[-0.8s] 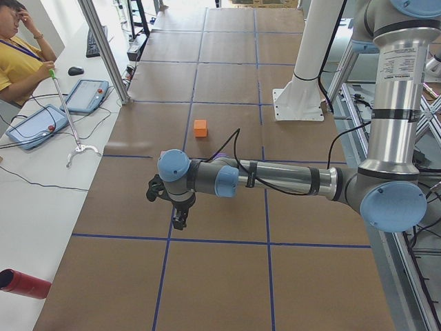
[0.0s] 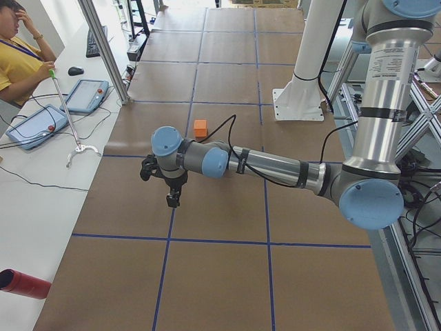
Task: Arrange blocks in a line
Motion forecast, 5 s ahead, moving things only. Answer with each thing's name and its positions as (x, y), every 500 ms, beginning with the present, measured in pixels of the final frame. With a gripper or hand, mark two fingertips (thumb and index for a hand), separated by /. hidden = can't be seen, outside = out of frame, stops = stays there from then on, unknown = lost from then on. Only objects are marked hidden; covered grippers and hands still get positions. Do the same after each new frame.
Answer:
orange block: (200, 128) (200, 128) (200, 128) (200, 128) (200, 128) (199, 128) (198, 127) (196, 133) (191, 155) (190, 164) (191, 163)
black robot gripper: (172, 207)/(177, 205) (174, 152)/(179, 153) (185, 134)/(189, 135) (193, 130)/(196, 128) (198, 129)/(199, 125) (198, 130)/(199, 125) (198, 132)/(199, 126) (197, 139)/(197, 132) (193, 160)/(193, 154) (189, 170)/(189, 163) (186, 170)/(186, 165)
human hand on the left: (20, 19)/(15, 12) (19, 19)/(15, 12) (20, 19)/(16, 13) (20, 19)/(15, 12) (20, 23)/(16, 16) (24, 34)/(19, 34) (27, 45)/(23, 51) (31, 54)/(26, 65) (35, 57)/(32, 70) (37, 59)/(35, 72) (38, 59)/(35, 72)

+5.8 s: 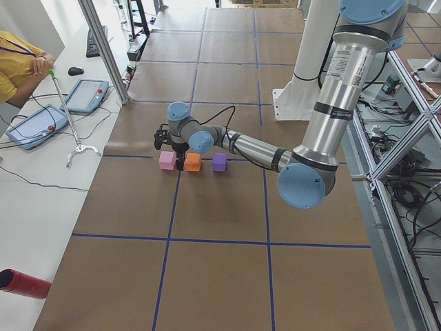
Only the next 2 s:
black robot gripper: (180, 170)/(181, 166) (179, 174)/(181, 170) (178, 178)/(180, 175) (177, 182)/(180, 179) (171, 219)/(175, 217)

